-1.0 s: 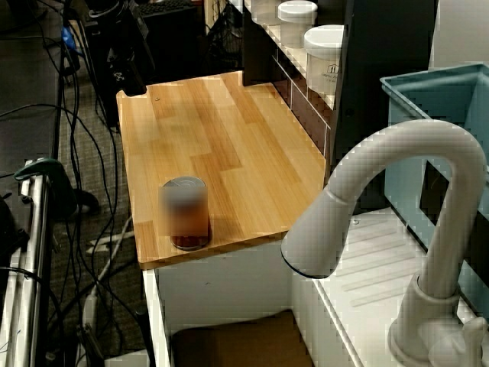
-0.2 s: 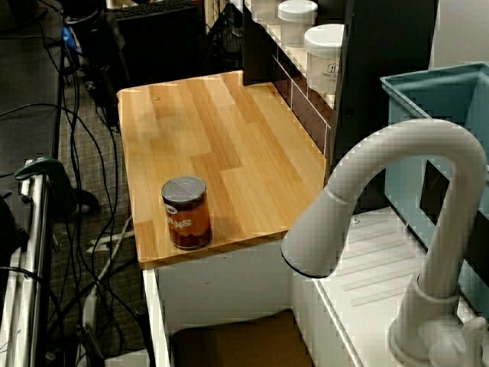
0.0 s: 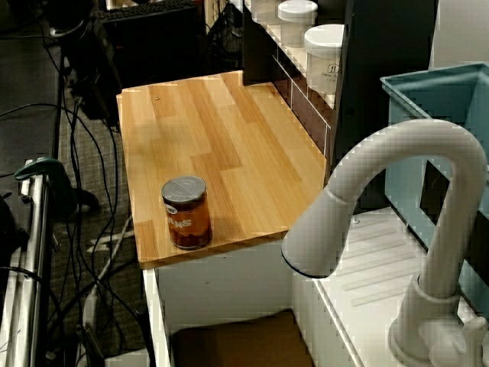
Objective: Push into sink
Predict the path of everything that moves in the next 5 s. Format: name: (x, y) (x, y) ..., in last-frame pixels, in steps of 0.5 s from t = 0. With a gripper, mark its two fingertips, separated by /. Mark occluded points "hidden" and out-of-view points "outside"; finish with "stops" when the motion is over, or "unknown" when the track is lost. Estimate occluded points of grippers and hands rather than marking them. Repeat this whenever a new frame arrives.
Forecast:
orange can of beans: (186, 213) (186, 213) (186, 213) (186, 213) (186, 213) (186, 213) (193, 214) (205, 219) (253, 307) (284, 351) (283, 354)
black gripper: (102, 118)/(118, 93) (110, 154)/(124, 124) (115, 175)/(133, 144) (117, 191)/(144, 162) (122, 209)/(152, 180) (144, 224)/(171, 192) (168, 227)/(192, 196) (180, 232)/(206, 200) (192, 259)/(221, 226) (186, 265)/(218, 231) (182, 261)/(215, 227)

